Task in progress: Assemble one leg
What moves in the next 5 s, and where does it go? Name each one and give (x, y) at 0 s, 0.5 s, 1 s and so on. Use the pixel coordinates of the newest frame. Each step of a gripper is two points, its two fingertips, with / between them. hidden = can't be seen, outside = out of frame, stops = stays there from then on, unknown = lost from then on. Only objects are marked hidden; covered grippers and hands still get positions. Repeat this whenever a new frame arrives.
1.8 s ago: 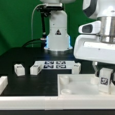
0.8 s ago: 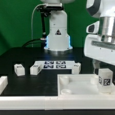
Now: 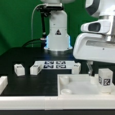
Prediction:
gripper: (95, 76)/outside (99, 77)/(111, 78) (102, 76)/(113, 79) (103, 76)/(110, 79) (102, 75)/(112, 81) (97, 75)/outside (95, 75)/outside (99, 75)/(112, 78) (101, 76)/(112, 78) (101, 76)/(110, 79) (102, 76)/(106, 79)

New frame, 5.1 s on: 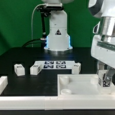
white table leg with tags: (105, 82) (105, 82) (105, 82) (105, 82) (105, 82) (106, 82) (105, 82) (105, 82) (105, 82) (105, 82) (102, 81)
white square tabletop: (84, 87) (84, 87) (84, 87) (84, 87) (83, 85) (84, 86) (84, 87) (84, 87) (84, 87) (84, 87) (82, 85)
gripper: (102, 76)/(106, 79) (98, 75)/(114, 81) (95, 75)/outside (96, 76)/outside (101, 77)/(111, 79) (102, 77)/(111, 80) (102, 77)/(107, 80) (98, 76)/(112, 81) (96, 76)/outside (94, 75)/outside (100, 76)/(110, 79)

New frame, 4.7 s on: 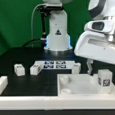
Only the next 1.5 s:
white table leg with tags: (105, 82) (100, 81) (95, 80) (86, 79)
white square tabletop: (84, 87) (80, 84) (77, 81) (73, 77)
gripper: (94, 75)/outside (100, 76)/(110, 79) (95, 76)/(105, 79) (81, 73)/(87, 77)

